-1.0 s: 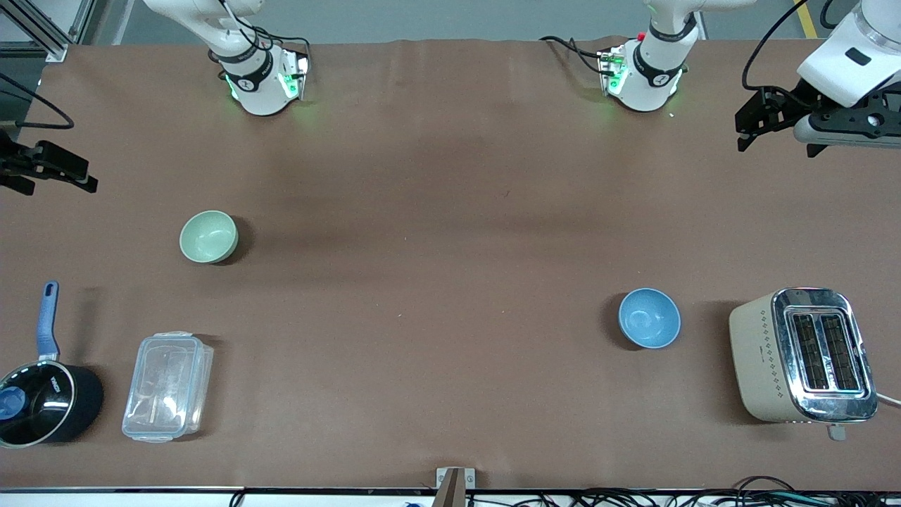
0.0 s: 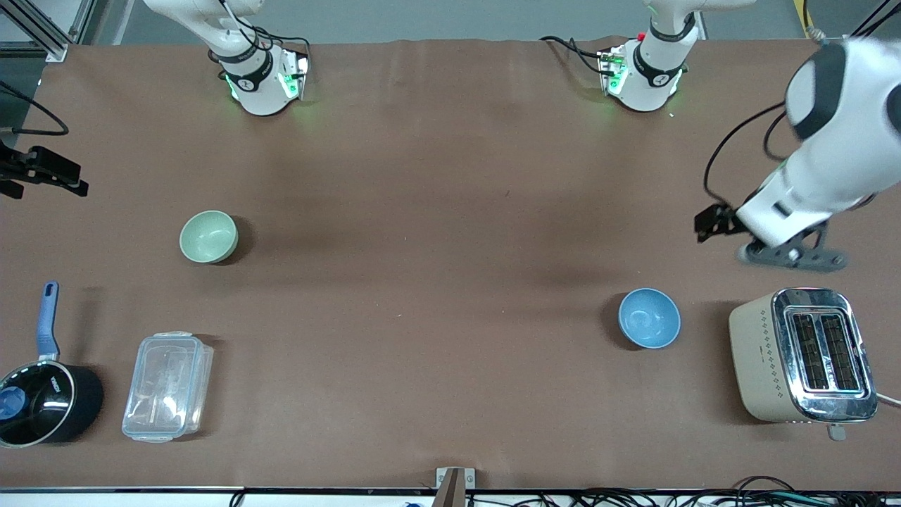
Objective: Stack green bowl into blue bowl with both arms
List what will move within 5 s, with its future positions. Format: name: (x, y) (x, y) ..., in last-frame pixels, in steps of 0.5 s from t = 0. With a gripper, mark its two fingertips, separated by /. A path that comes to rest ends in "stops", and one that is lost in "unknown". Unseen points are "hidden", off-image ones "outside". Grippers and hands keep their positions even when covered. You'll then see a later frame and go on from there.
green bowl: (208, 237) (208, 237) (208, 237) (208, 237) (208, 237) (209, 237) (214, 237) (224, 240) (287, 234) (366, 226) (402, 224)
blue bowl: (649, 318) (649, 318) (649, 318) (643, 316) (618, 310) (541, 287) (472, 260) (433, 251) (420, 248) stops
robot's left gripper: (701, 239)/(753, 245) (665, 292)/(708, 296) (653, 309)/(688, 313) (670, 316)/(681, 316) (650, 314)/(652, 314) (566, 288)/(568, 287) (487, 254)/(490, 253) (445, 245)/(447, 245) (444, 260)/(466, 255) (518, 265)/(562, 252) (620, 258)/(676, 249)
robot's right gripper: (25, 193)/(85, 191) (23, 194)/(80, 192) (78, 222)/(113, 216) (131, 243)/(162, 241) (158, 240)/(186, 240) (178, 236)/(191, 237) (192, 235)/(195, 235) (197, 236)/(198, 236) (261, 230)/(263, 230) (351, 220)/(353, 220) (378, 217)/(379, 217)

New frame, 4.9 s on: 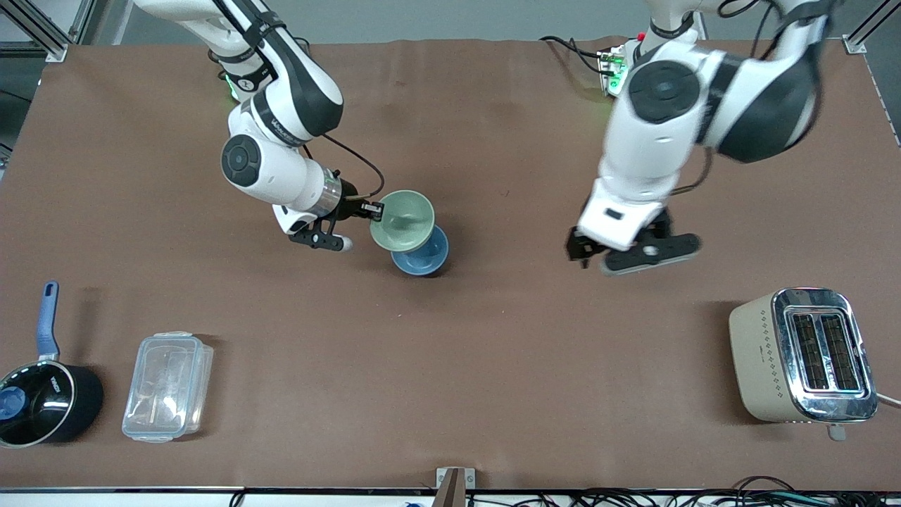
green bowl: (403, 221) (400, 234) (411, 233) (415, 233) (418, 238) (418, 243) stops
robot's left gripper: (588, 263)/(639, 252) (695, 220)/(756, 219) (730, 176)/(793, 177) (742, 159)/(803, 160) (733, 160)/(794, 162) (736, 162)/(796, 163) (737, 164)/(796, 166) (735, 167)/(795, 168) (736, 167)/(795, 169) (741, 167)/(802, 168) (746, 168)/(807, 169)
robot's right gripper: (377, 216)/(379, 216) (373, 230)/(375, 230) (384, 229)/(386, 230) (390, 226)/(392, 227) (394, 233)/(396, 234) (392, 236)/(394, 237) (394, 238)/(397, 238) (389, 241)/(400, 243) (310, 251)/(348, 259) (176, 238)/(220, 243) (105, 198)/(154, 204)

